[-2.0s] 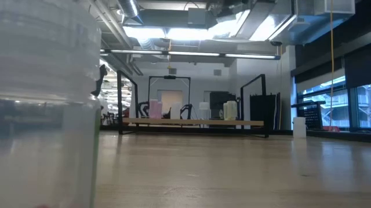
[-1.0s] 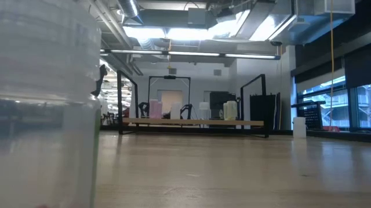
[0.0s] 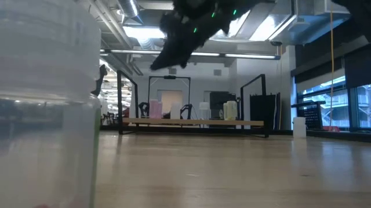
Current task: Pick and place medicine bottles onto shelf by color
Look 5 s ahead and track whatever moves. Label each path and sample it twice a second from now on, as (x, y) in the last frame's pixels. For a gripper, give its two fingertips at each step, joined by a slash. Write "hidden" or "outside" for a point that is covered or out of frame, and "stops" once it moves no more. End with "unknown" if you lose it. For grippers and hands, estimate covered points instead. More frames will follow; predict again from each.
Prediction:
robot's right gripper: (151, 71)/(151, 71) (146, 102)/(146, 102) (149, 103)/(149, 103) (151, 104)/(151, 104) (153, 102)/(153, 102) (152, 98)/(152, 98) (163, 47)/(163, 47) (182, 4)/(182, 4) outside outside outside

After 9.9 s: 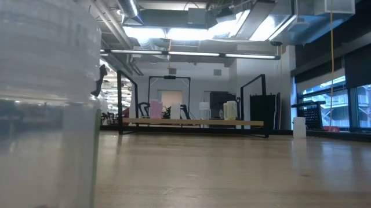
clear bottle with white cap: hidden hidden hidden hidden hidden hidden hidden hidden hidden (297, 17) (283, 26)
robot's right gripper: outside outside outside outside outside outside outside outside outside (299, 7)/(300, 26) (281, 18)/(284, 33)

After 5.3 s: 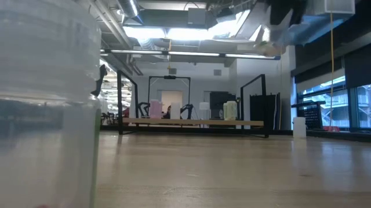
clear bottle with white cap: (274, 31) (242, 55) (228, 85) (230, 115) (225, 117) (225, 119) (222, 124) stops
robot's right gripper: (273, 26)/(272, 40) (243, 54)/(240, 61) (230, 88)/(228, 91) (232, 116)/(229, 116) (226, 118)/(224, 119) (226, 120)/(223, 120) (227, 118)/(224, 119) (227, 62)/(227, 72) (240, 4)/(236, 22) (242, 13)/(231, 29) (227, 87)/(216, 90)

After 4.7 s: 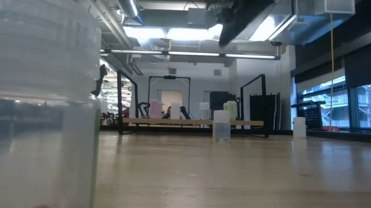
clear bottle with white cap: (221, 125) (221, 125) (221, 125) (221, 125) (221, 125) (219, 121) (210, 99) (206, 88) (207, 94) (206, 101) (209, 107)
robot's right gripper: (231, 39)/(220, 50) (226, 102)/(215, 104) (222, 108)/(213, 109) (231, 128)/(221, 127) (223, 128)/(214, 127) (221, 127)/(217, 127) (206, 95)/(204, 97) (203, 84)/(205, 87) (203, 94)/(206, 95) (203, 101)/(206, 101) (205, 103)/(207, 104)

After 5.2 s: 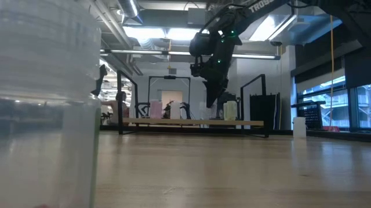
clear bottle with white cap: (210, 109) (206, 109) (206, 109) (207, 109) (207, 110) (207, 110) (207, 110) (206, 110) (205, 111) (203, 112) (201, 114)
robot's right gripper: (207, 107)/(210, 108) (203, 106)/(205, 106) (204, 106)/(207, 106) (204, 106)/(206, 106) (204, 106)/(206, 106) (204, 106)/(206, 106) (205, 106)/(207, 106) (204, 106)/(207, 106) (202, 106)/(206, 106) (205, 106)/(214, 108) (201, 93)/(210, 96)

